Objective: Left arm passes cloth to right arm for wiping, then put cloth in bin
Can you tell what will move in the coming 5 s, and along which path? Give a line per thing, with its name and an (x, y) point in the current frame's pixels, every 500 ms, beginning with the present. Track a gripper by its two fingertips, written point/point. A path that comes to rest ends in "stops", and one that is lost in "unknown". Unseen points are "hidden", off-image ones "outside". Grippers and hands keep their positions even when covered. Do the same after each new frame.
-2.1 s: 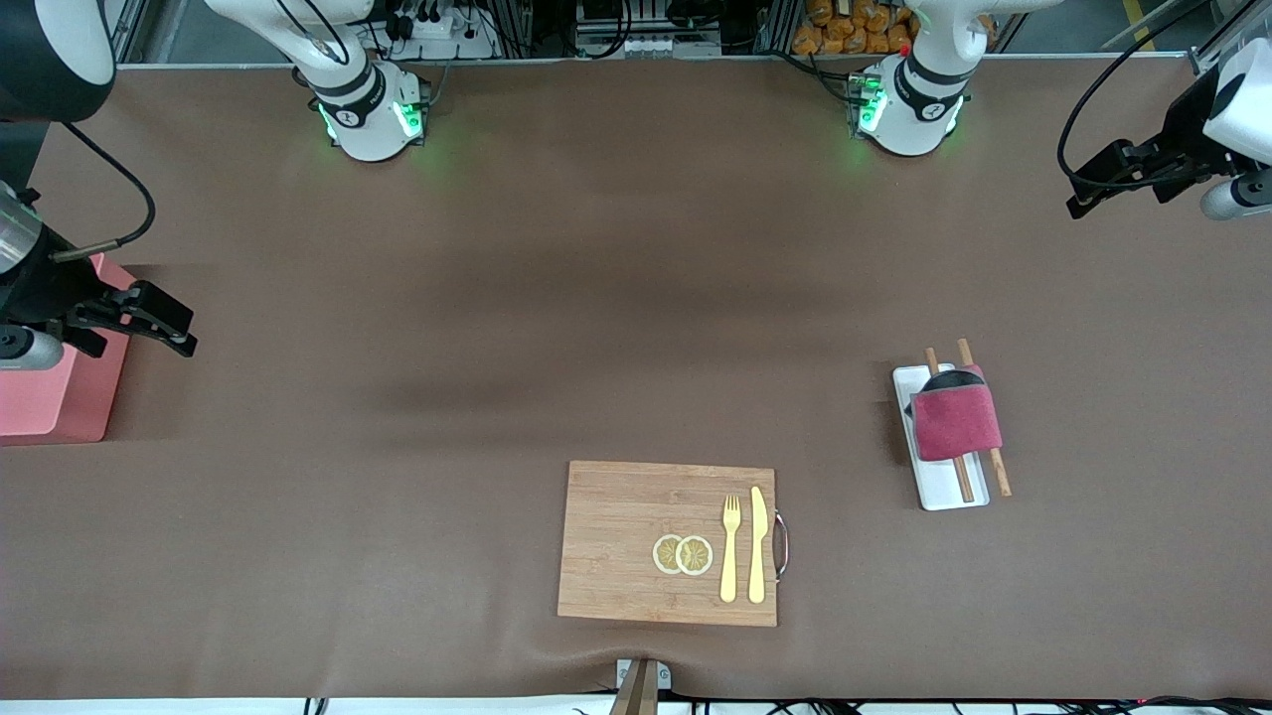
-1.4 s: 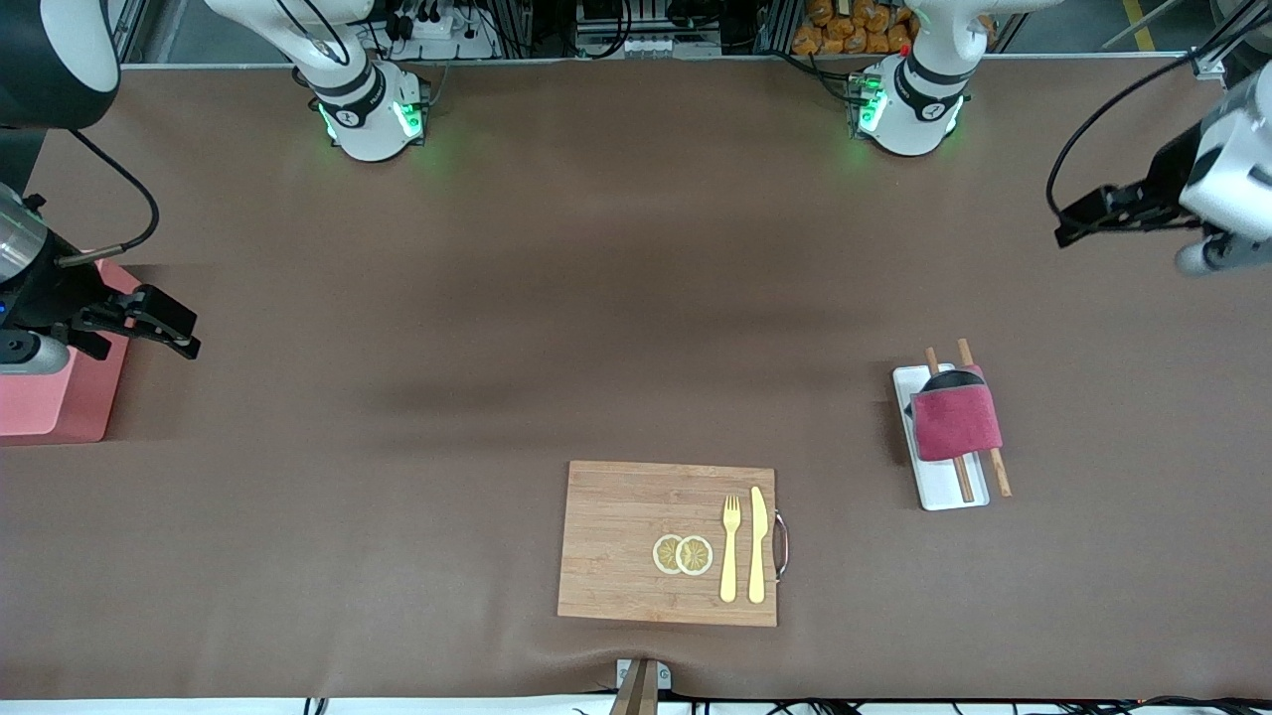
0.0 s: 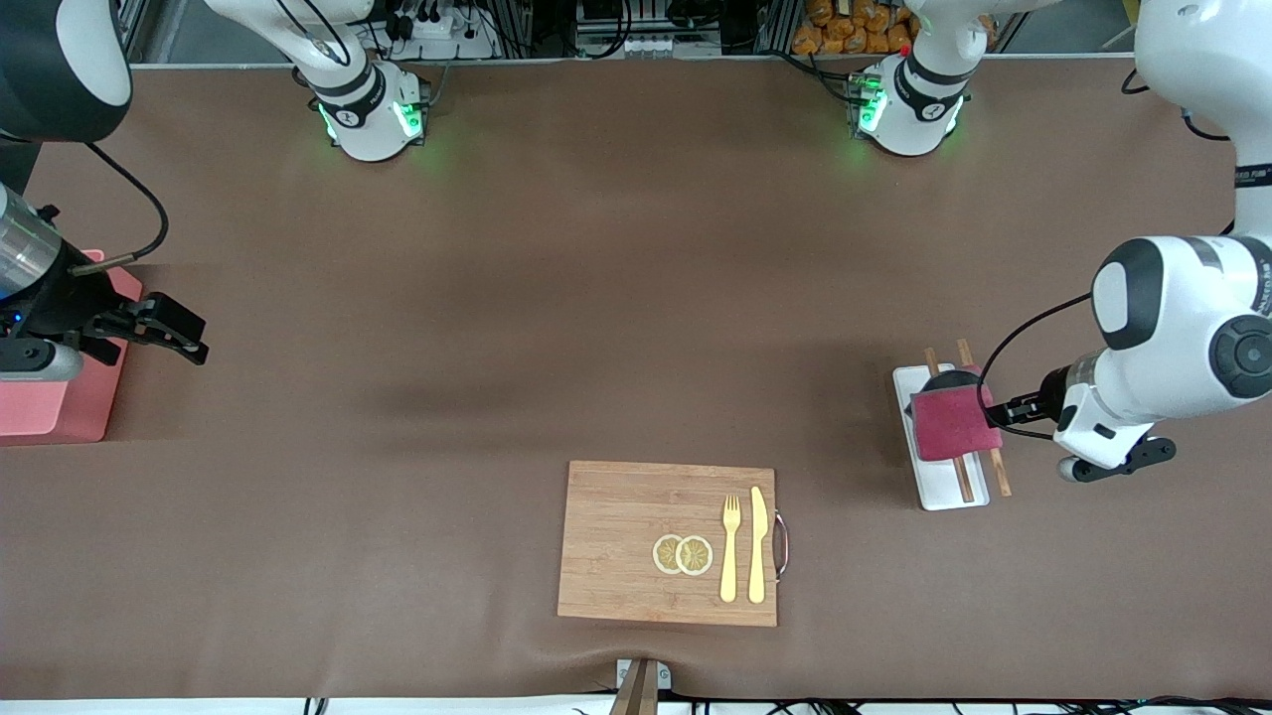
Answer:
pink and grey cloth: (954, 415) (954, 415) (954, 415) (954, 415) (954, 415) (918, 404) (791, 363) (642, 348) (491, 349) (442, 334) (437, 327)
robot's left gripper: (989, 419)/(1037, 405) (975, 420)/(1008, 411) (977, 419)/(1003, 412) (980, 417)/(995, 413) (986, 417)/(989, 416) (965, 411)/(967, 411) (829, 365)/(831, 364) (613, 340)/(615, 339) (502, 337)/(502, 336) (449, 320)/(449, 319) (440, 319)/(440, 317)
robot's right gripper: (120, 358)/(201, 357) (120, 359)/(201, 358) (123, 361)/(203, 360) (133, 364)/(213, 363) (138, 366)/(217, 364) (142, 366)/(220, 365) (183, 351)/(253, 366) (270, 320)/(317, 353) (342, 297)/(370, 347) (382, 320)/(400, 377) (411, 333)/(419, 363)

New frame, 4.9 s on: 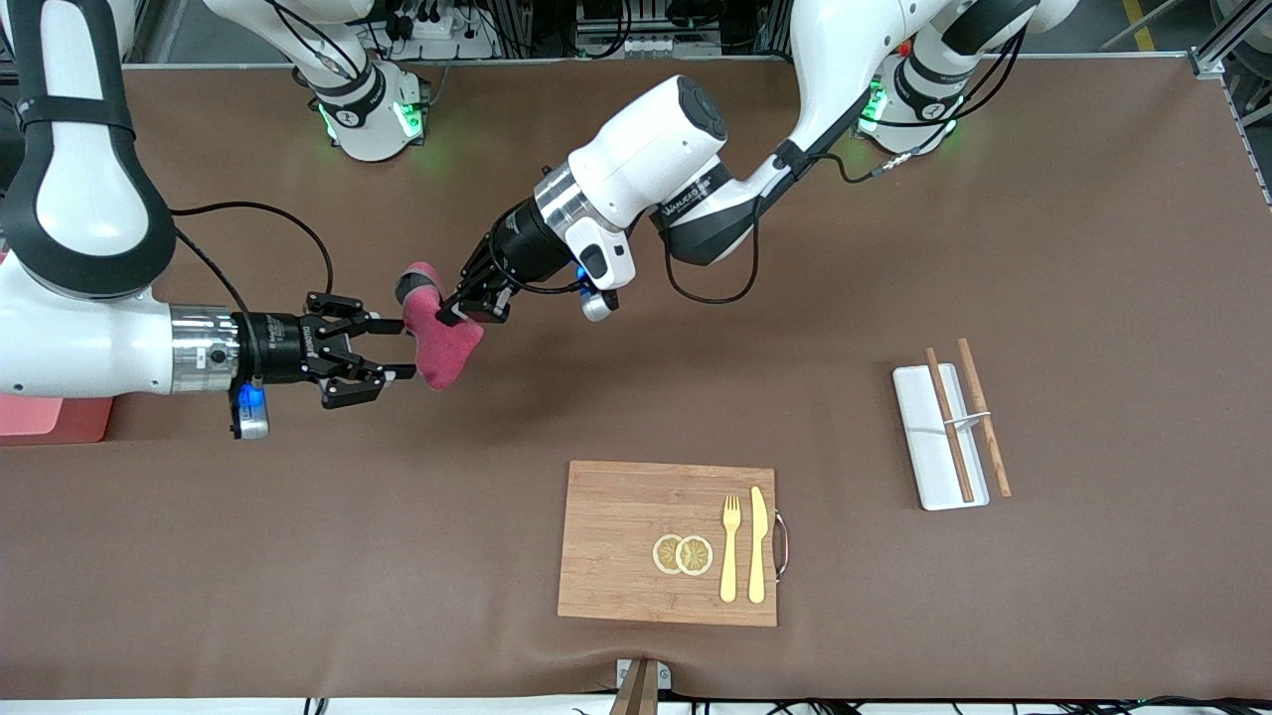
pink and grey cloth: (437, 328) (435, 326) (435, 326) (445, 322) (450, 322) (463, 326) (452, 327) (456, 343) (425, 364) (376, 384) (201, 387)
robot's left gripper: (440, 319)/(440, 317) (438, 317)/(438, 315) (439, 317)/(439, 315) (439, 318)/(439, 316) (441, 321)/(441, 319) (441, 321)/(441, 320) (448, 344)/(448, 322) (573, 374)/(574, 308) (798, 371)/(825, 311) (933, 349)/(996, 319) (1047, 317)/(1126, 300)
robot's right gripper: (402, 326)/(415, 370) (418, 348)/(418, 348) (410, 353)/(411, 356) (438, 329)/(452, 370) (443, 325)/(463, 381) (486, 338)/(498, 369) (469, 361)/(470, 365) (452, 374)/(453, 377) (483, 383)/(485, 385) (391, 405)/(393, 407) (207, 411)/(210, 411)

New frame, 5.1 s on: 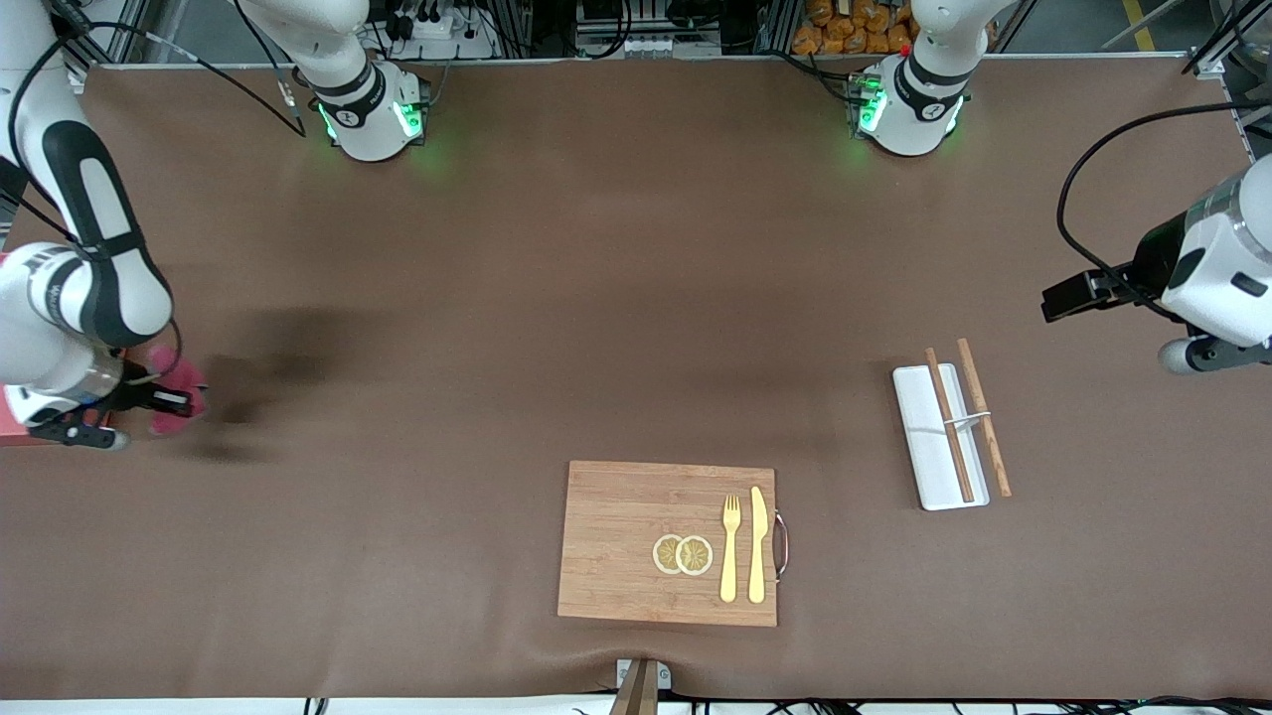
pink and grey cloth: (173, 387) (221, 399) (341, 392) (462, 384) (373, 392) (182, 404) (20, 378) (14, 364) (44, 377) stops
robot's left gripper: (1049, 314)/(1129, 297) (1065, 292)/(1152, 275) (1052, 270)/(1135, 250) (1039, 246)/(1122, 232) (1031, 249)/(1114, 237) (1030, 250)/(1112, 238) (1030, 250)/(1112, 239) (1029, 253)/(1112, 242) (1028, 255)/(1111, 244) (1028, 255)/(1111, 244) (1041, 250)/(1124, 239)
robot's right gripper: (185, 410)/(188, 410) (226, 419)/(229, 420) (367, 427)/(370, 428) (480, 410)/(482, 411) (389, 421)/(392, 422) (197, 434)/(201, 434) (2, 393)/(6, 392) (2, 377)/(13, 376) outside/(22, 379) outside/(63, 381) (131, 371)/(200, 376)

